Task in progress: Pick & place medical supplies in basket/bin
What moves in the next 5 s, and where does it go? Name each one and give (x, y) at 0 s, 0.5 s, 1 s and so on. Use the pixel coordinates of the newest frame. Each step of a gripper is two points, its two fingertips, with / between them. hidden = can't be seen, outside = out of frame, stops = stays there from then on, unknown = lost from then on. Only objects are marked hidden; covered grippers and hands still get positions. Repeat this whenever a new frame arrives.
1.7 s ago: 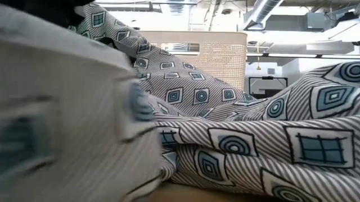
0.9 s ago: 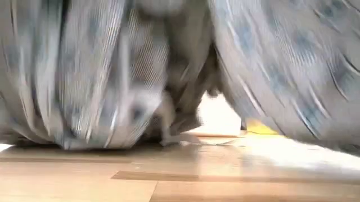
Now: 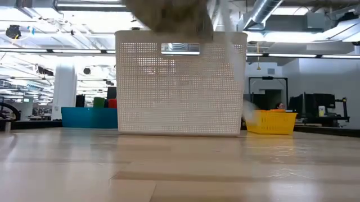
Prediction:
patterned hospital gown: (172, 12) (173, 8) (178, 6) (190, 16) (177, 39) (166, 62) (172, 70) (174, 85) (177, 96) stops
robot's left gripper: outside outside outside outside outside (164, 15)/(165, 15) (178, 12)/(179, 12) (179, 51)/(179, 51) (181, 77)/(181, 77) (188, 85)/(191, 85) (182, 58)/(192, 55)

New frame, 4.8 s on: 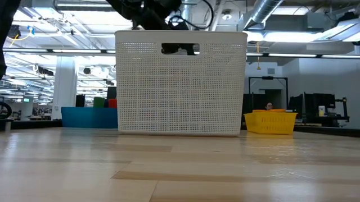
robot's left gripper: (188, 69)/(195, 66) (173, 27)/(181, 22) outside outside outside (81, 10)/(81, 10) (80, 34)/(80, 34) (81, 40)/(81, 40) (83, 47)/(83, 46) (84, 54)/(84, 54) (84, 55)/(84, 55)

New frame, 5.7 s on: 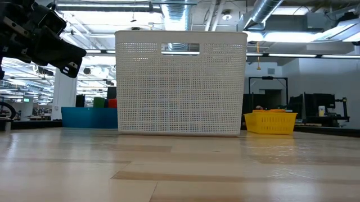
robot's left gripper: (84, 55)/(84, 54) (84, 55)/(84, 54) (84, 55)/(84, 55) (84, 55)/(84, 55) (84, 55)/(84, 55) (84, 55)/(84, 55) (84, 55)/(84, 55) (84, 55)/(84, 55) (83, 42)/(83, 42) stops
robot's right gripper: outside outside/(247, 2) (282, 18)/(268, 31) (290, 37)/(276, 49) (296, 41)/(280, 51) stops

